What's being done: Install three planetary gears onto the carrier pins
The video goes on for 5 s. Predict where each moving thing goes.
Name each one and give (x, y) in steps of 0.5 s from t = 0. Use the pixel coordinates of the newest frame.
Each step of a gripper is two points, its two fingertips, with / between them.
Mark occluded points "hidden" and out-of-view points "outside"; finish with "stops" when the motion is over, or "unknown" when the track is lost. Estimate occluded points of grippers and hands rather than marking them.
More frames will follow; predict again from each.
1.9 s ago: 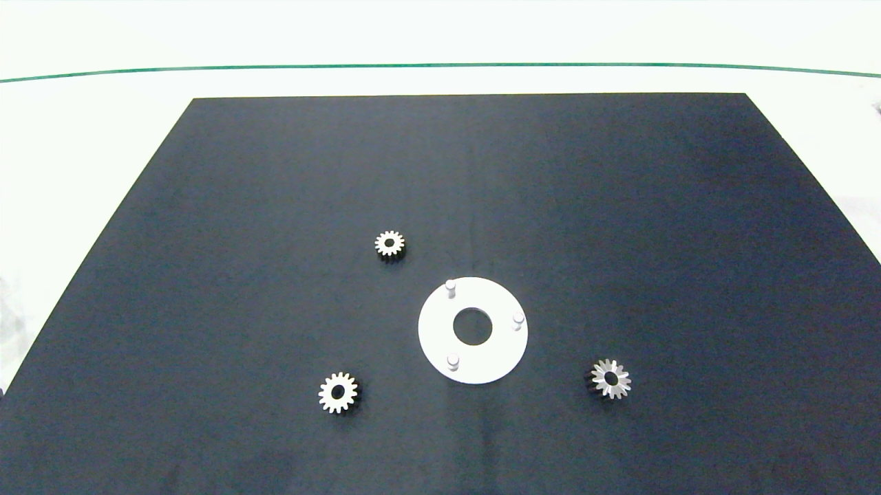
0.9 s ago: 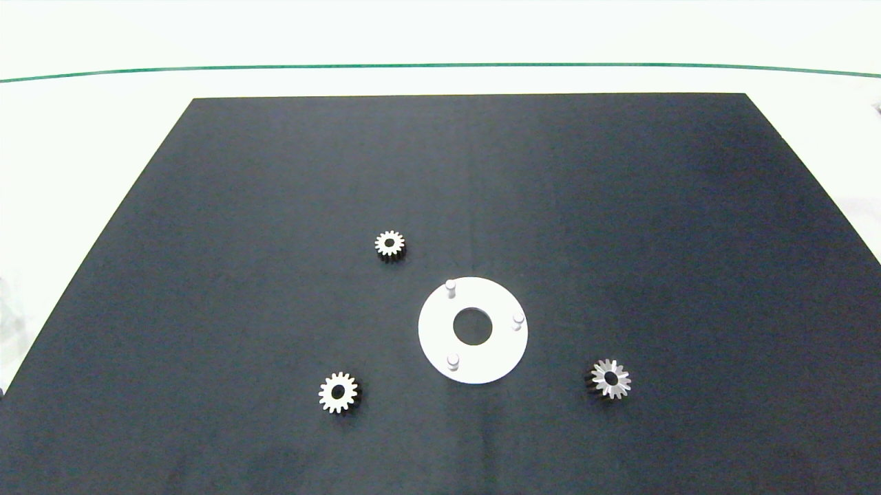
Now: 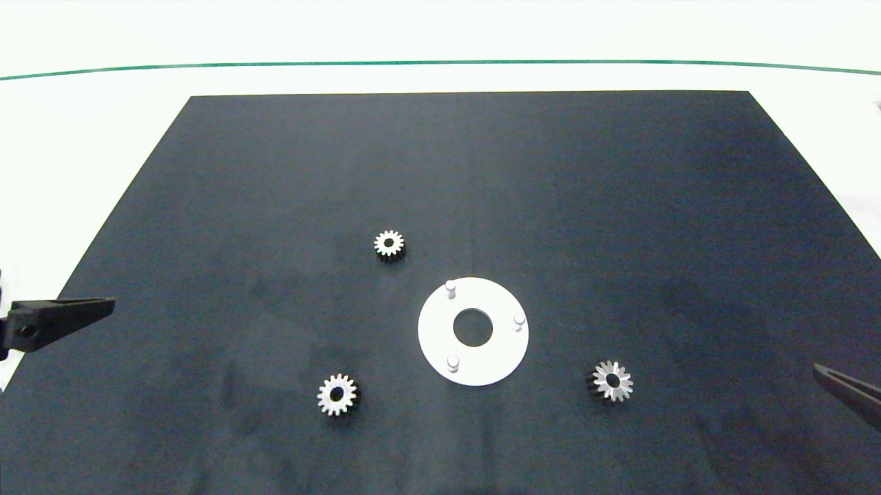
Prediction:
silver metal gear: (611, 381) (611, 381) (611, 381) (611, 381) (611, 381) (611, 381) (611, 381) (611, 381) (611, 380) (608, 369) (598, 339)
robot's left gripper: outside/(101, 301) (17, 280)/(127, 307) (14, 280)/(125, 307) (9, 279)/(121, 306) (6, 277)/(119, 306) (3, 278)/(117, 307) (0, 277)/(115, 306) outside/(113, 305) outside/(115, 294) stops
robot's right gripper: (825, 365)/outside (719, 360)/(785, 302) (661, 426)/(706, 350) (607, 401)/(651, 336) (589, 392)/(633, 334) (588, 399)/(629, 341) (587, 397)/(621, 348) (594, 392)/(621, 353) (596, 387)/(617, 357) (597, 390)/(611, 369) (585, 358)/(593, 348)

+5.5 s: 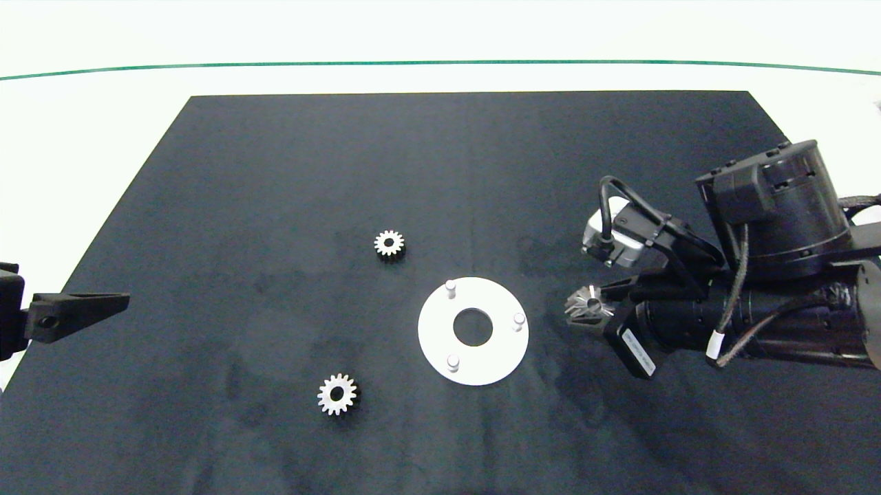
silver metal gear: (588, 307) (551, 309) (524, 313) (523, 315) (520, 315) (520, 319) stops
robot's left gripper: (2, 267)/(117, 295) (2, 267)/(117, 295) (2, 267)/(117, 295) (0, 267)/(116, 295) outside/(115, 295) outside/(114, 294) outside/(114, 294) (17, 277)/(128, 308) (100, 336)/(188, 384) (131, 353)/(202, 424) (203, 338)/(260, 410)
robot's right gripper: (578, 309)/(586, 299) (536, 309)/(544, 299) (517, 316)/(525, 307) (515, 317)/(522, 308) (512, 314)/(519, 305) (491, 344)/(537, 288) (502, 351)/(547, 293) (560, 366)/(610, 299) (667, 399)/(723, 318) (708, 402)/(766, 315) (719, 404)/(777, 315)

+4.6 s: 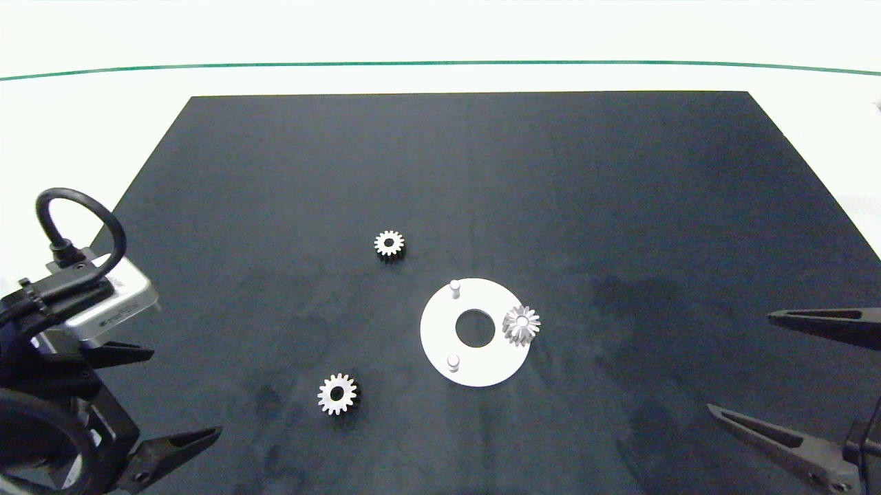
silver metal gear: (339, 395) (339, 395) (339, 395) (339, 395) (339, 395) (339, 395) (339, 395) (340, 395) (342, 395) (345, 396) (357, 395)
robot's left gripper: (145, 351)/(213, 423) (217, 336)/(272, 408) (274, 361)/(320, 444) (313, 357)/(359, 432) (316, 361)/(360, 436) (327, 357)/(369, 423) (326, 371)/(361, 426) (325, 376)/(354, 420) (335, 375)/(356, 407) (337, 386)/(351, 407) (356, 382)/(364, 393)
robot's right gripper: (712, 402)/(770, 314) (719, 405)/(777, 315) (720, 407)/(777, 317) (722, 407)/(779, 316) (720, 415)/(775, 322) (720, 418)/(775, 324) (720, 420)/(775, 326) (721, 420)/(776, 326) stops

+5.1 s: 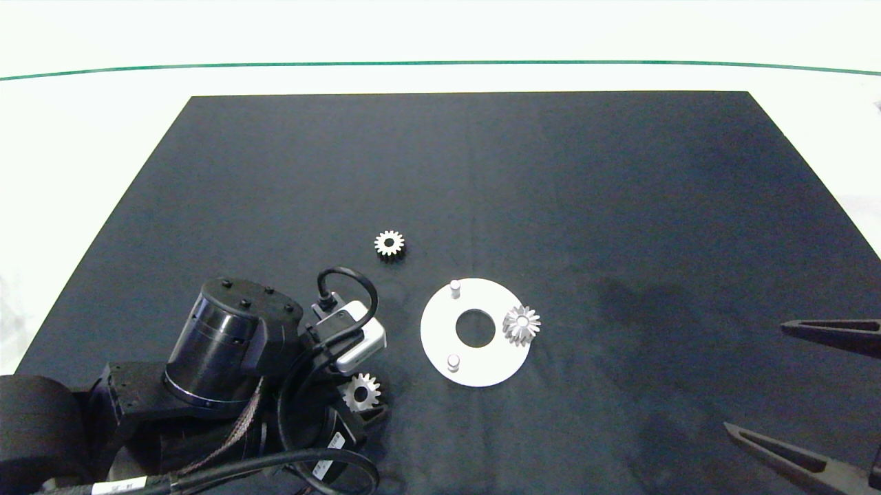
silver metal gear: (362, 395) (396, 374) (429, 360) (445, 356) (451, 359) (453, 358) (452, 355) (452, 359) (454, 363) hidden (454, 363)
robot's left gripper: (361, 383)/(370, 395) (387, 365)/(395, 377) (429, 346)/(439, 358) (437, 346)/(446, 358) (452, 351)/(461, 363) (454, 347)/(463, 359) (451, 343)/(460, 355) (451, 346)/(460, 357) (431, 319)/(485, 389) (426, 286)/(486, 351) (389, 221)/(456, 266)
robot's right gripper: (728, 420)/(783, 325) (743, 416)/(799, 316) (781, 417)/(837, 309) (796, 417)/(853, 306) stops

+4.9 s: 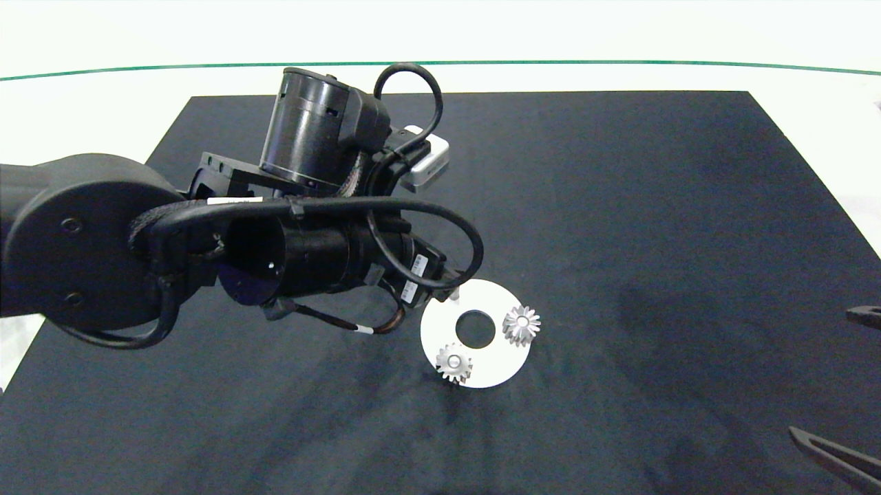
robot's left gripper: (394, 229)/(460, 277) (396, 213)/(460, 247) (384, 218)/(444, 246) (362, 218)/(420, 245) (354, 230)/(408, 257) (360, 233)/(406, 255) (370, 233)/(407, 251) (377, 236)/(405, 250) (380, 237)/(400, 247) (382, 234)/(393, 239) (428, 250)/(439, 256)

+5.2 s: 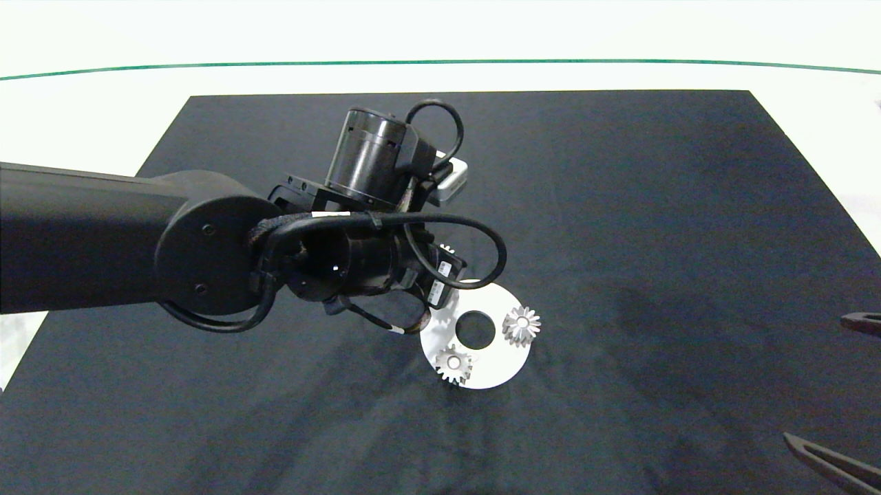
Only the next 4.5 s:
silver metal gear: (442, 258) (452, 268) (455, 273) (458, 278) (461, 281) (463, 281) (459, 281) (455, 283) (454, 290) (453, 290)
robot's left gripper: (432, 253)/(443, 259) (442, 259)/(453, 266) (449, 267)/(460, 274) (451, 272)/(461, 279) (453, 276)/(463, 283) (453, 276)/(463, 283) (446, 273)/(456, 280) (445, 274)/(455, 281) (422, 256)/(483, 299) (382, 232)/(448, 273)

